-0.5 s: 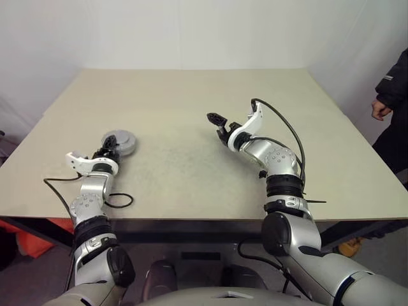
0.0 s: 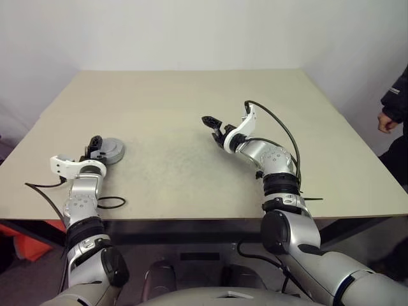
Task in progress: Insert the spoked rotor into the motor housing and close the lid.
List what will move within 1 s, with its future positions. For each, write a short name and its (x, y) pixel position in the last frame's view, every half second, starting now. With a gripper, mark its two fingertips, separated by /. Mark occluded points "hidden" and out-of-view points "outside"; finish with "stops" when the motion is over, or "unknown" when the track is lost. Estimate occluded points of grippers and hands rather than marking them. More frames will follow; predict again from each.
left gripper: (98, 136)/(101, 152) (77, 126)/(79, 146) (173, 142)/(153, 134)
right gripper: (202, 118)/(212, 134) (200, 120)/(212, 134) (222, 139)/(238, 126)

